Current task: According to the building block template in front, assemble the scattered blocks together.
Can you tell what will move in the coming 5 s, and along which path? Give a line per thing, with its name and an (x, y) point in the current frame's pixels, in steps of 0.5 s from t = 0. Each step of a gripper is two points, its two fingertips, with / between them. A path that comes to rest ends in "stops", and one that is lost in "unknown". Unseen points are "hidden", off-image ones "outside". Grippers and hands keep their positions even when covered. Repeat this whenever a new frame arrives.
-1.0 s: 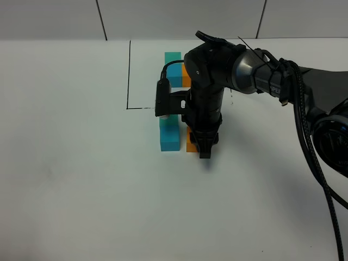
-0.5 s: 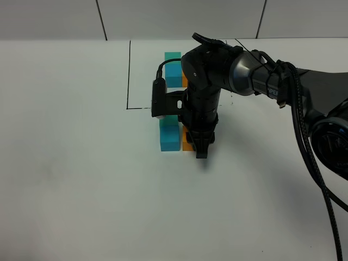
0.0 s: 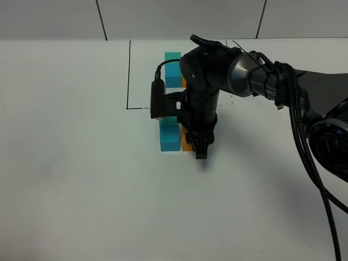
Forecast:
black robot gripper: (201, 158)/(199, 134) (201, 158)/(198, 134) (199, 159)/(197, 134) (198, 159)/(196, 134) (198, 159)/(196, 134) (205, 155)/(201, 130) (229, 132)/(219, 123) (303, 102)/(343, 95) outside outside outside

